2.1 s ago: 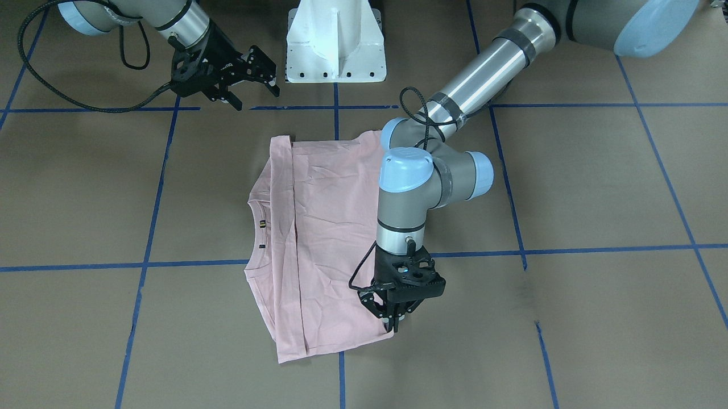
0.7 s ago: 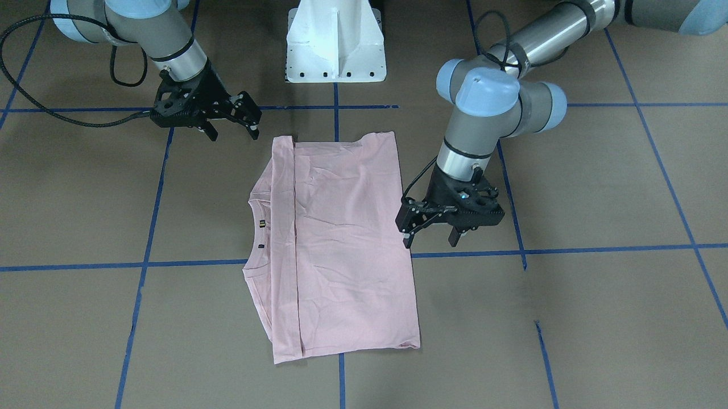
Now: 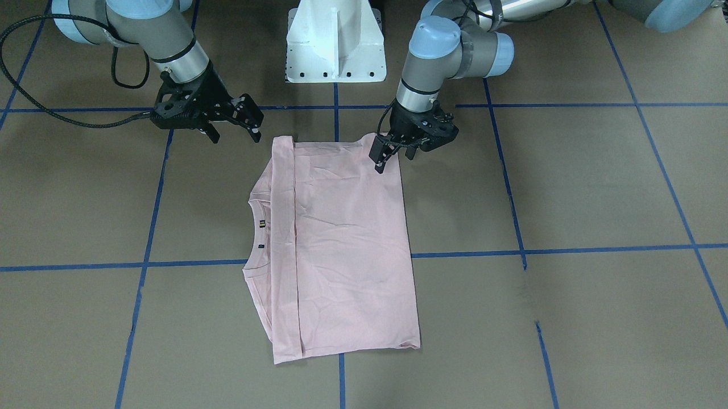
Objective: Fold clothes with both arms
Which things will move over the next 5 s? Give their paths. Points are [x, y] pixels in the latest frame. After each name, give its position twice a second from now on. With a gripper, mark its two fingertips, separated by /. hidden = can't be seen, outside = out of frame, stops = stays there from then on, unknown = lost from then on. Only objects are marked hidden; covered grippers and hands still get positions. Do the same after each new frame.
robot's left gripper: [408, 162]/[380, 175] [405, 143]/[378, 158] [401, 134]/[375, 149] [396, 134]/[377, 146] [390, 137]/[381, 143] [383, 133]/[382, 134] stops
robot's right gripper: [259, 141]/[221, 142] [260, 141]/[222, 142] [260, 142]/[222, 143] [260, 142]/[221, 144] [260, 142]/[221, 144] [259, 143]/[221, 145] [267, 157]/[231, 153] [281, 161]/[246, 152] [291, 157]/[259, 144] [294, 163]/[263, 149] [296, 165]/[265, 151]

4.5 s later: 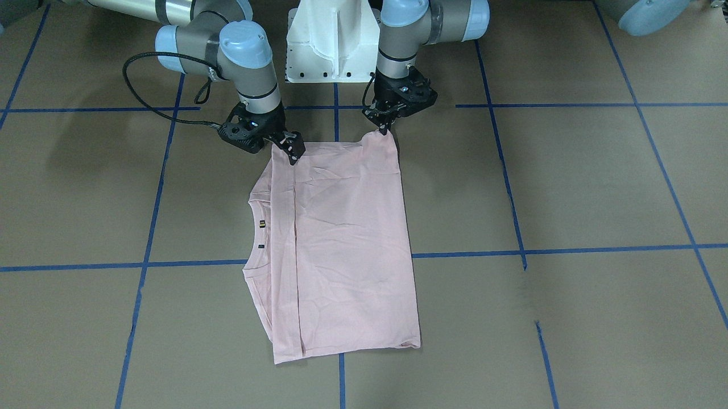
pink shirt: [333, 248] [333, 248] [333, 248] [333, 248] [333, 248] [333, 248] [333, 248] [333, 246] [333, 245] [332, 241] [328, 233]
robot's left gripper: [384, 135]/[383, 135] [384, 135]/[383, 135] [384, 135]/[383, 135] [384, 134]/[383, 135] [384, 135]/[383, 135] [384, 135]/[383, 135] [384, 135]/[383, 135] [385, 135]/[383, 136] [383, 134]/[382, 135] [378, 122]/[377, 122] [375, 91]/[373, 92]
robot's right gripper: [294, 164]/[263, 150] [297, 165]/[266, 151] [300, 165]/[269, 151] [299, 166]/[268, 152] [298, 166]/[267, 152] [292, 166]/[273, 157] [293, 165]/[276, 158] [290, 162]/[287, 161] [295, 159]/[293, 159] [289, 142]/[287, 141] [293, 112]/[291, 112]

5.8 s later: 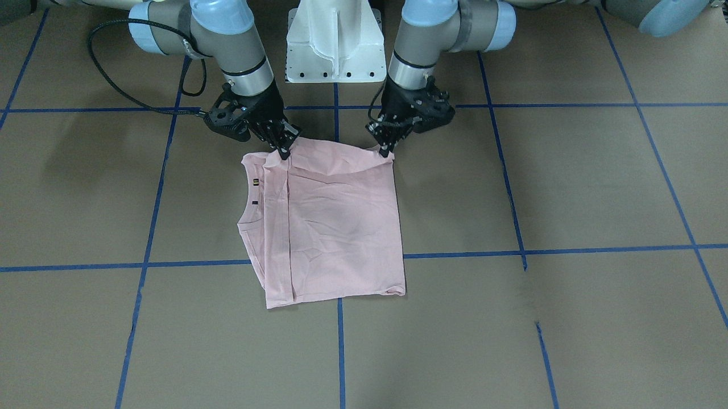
pink shirt: [323, 220] [324, 232] [322, 249] [320, 261] stops
robot's left gripper: [385, 157]/[384, 158] [386, 196]/[385, 196] [382, 220]/[380, 220] [396, 273]/[394, 275] [417, 297]/[399, 310] [460, 290]/[424, 308] [584, 257]/[539, 267] outside/[693, 212] outside outside outside
robot's right gripper: [287, 159]/[285, 158] [288, 203]/[286, 202] [286, 247]/[284, 246] [275, 293]/[271, 290] [277, 331]/[247, 307] [202, 368]/[163, 341] [1, 374]/outside outside outside outside outside

